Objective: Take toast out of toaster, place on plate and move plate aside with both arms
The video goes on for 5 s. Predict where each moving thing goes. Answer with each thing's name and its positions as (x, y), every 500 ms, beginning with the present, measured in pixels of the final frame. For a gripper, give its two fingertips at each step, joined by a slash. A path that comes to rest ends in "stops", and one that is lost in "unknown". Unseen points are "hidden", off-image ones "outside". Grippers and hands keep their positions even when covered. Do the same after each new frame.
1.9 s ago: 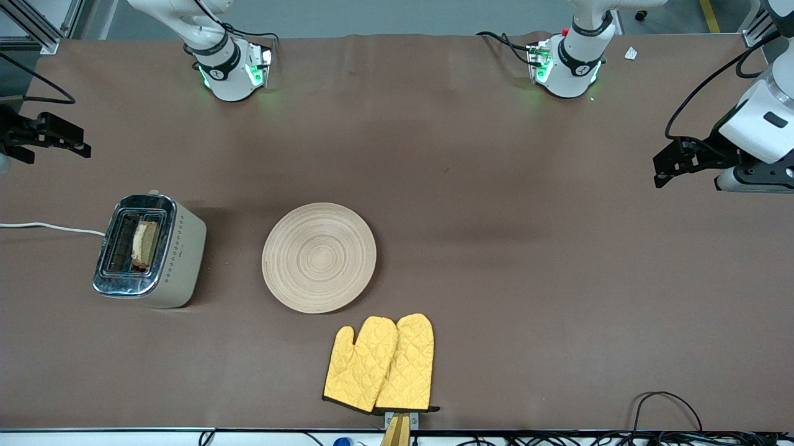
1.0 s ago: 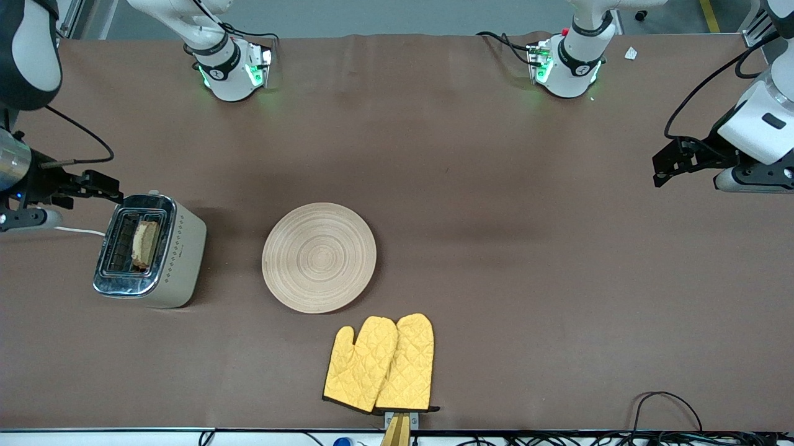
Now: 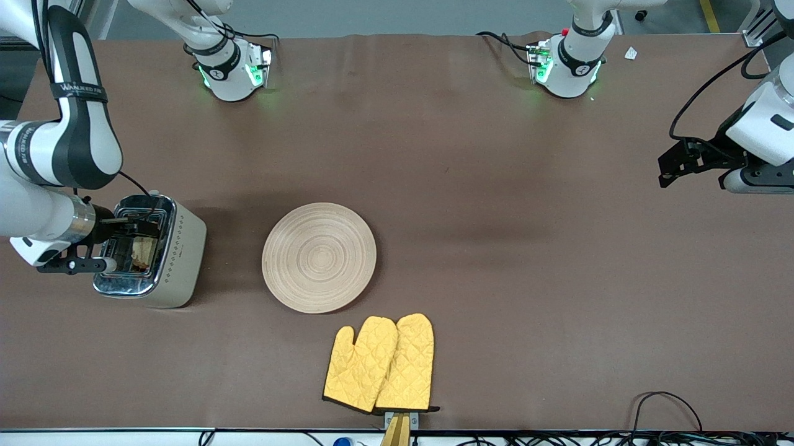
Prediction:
slice of toast: (148, 245) (142, 239) (137, 232) (136, 222) (161, 212) (236, 231) (288, 236) (292, 240) (296, 244) stops
robot's left gripper: (663, 184)/(717, 185) (663, 184)/(717, 185) (663, 184)/(717, 185) (663, 184)/(717, 185) (662, 184)/(717, 185) (662, 184)/(717, 185) (662, 184)/(717, 185) (662, 184)/(717, 185) (659, 184)/(713, 185) (634, 184)/(682, 186) (575, 202)/(611, 205)
robot's right gripper: (116, 234)/(154, 234) (132, 236)/(150, 235) (138, 235)/(142, 234) (110, 202)/(114, 202) (147, 195)/(151, 194) (228, 219)/(232, 220) (281, 227)/(284, 227) (305, 238)/(308, 239) (289, 243)/(292, 243) (278, 237)/(281, 237) (266, 238)/(271, 239)

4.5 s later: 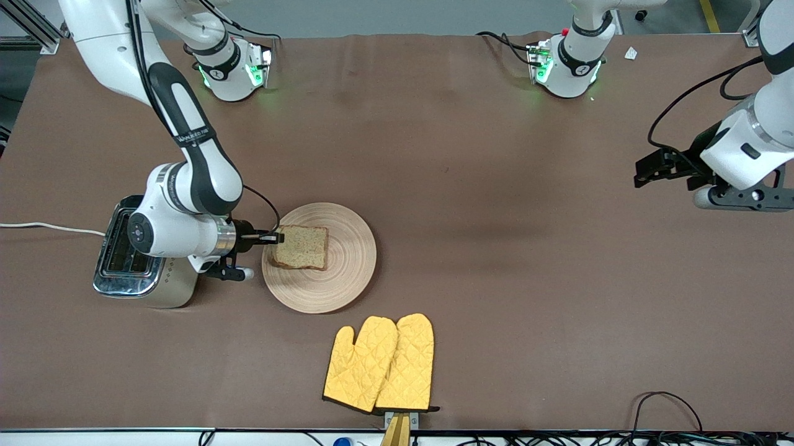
slice of toast: (299, 248) (296, 247) (293, 247) (293, 247) (293, 247) (293, 247) (293, 247) (286, 249) (290, 250) (329, 249) (403, 233)
round wooden plate: (319, 258) (319, 258) (319, 258) (319, 258) (319, 258) (319, 258) (319, 258) (311, 260) (314, 262) (351, 262) (426, 250)
robot's left gripper: (637, 184)/(685, 186) (580, 199)/(617, 203) (510, 226)/(542, 225) (483, 238)/(514, 236) (409, 244)/(438, 239) (356, 244)/(382, 239) (347, 251)/(372, 248) (353, 253)/(361, 253) (353, 258)/(357, 259) (393, 262)/(396, 262) (476, 260)/(478, 261)
robot's right gripper: (279, 237)/(282, 237) (267, 238)/(271, 239) (249, 237)/(273, 238) (195, 237)/(229, 233) (119, 223)/(163, 219) (40, 187)/(89, 188) (32, 153)/(83, 154) (43, 153)/(94, 153) stops

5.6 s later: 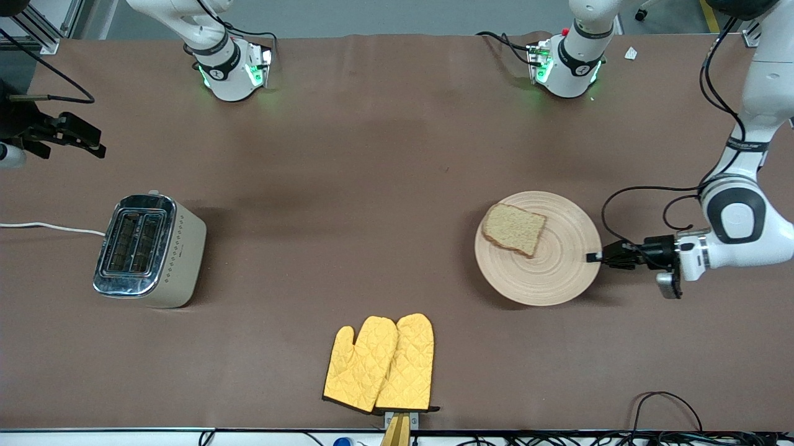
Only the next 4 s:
slice of toast: (514, 229) (538, 233) (546, 238) stops
round wooden plate: (538, 248) (563, 250) (571, 255) stops
robot's left gripper: (587, 259)/(587, 260) (612, 258)/(612, 259) (622, 262)/(623, 265) (677, 254)/(685, 266) (701, 252)/(732, 268) (689, 214)/(736, 229) (687, 199)/(739, 207) (676, 176)/(734, 182) (678, 171)/(735, 174)

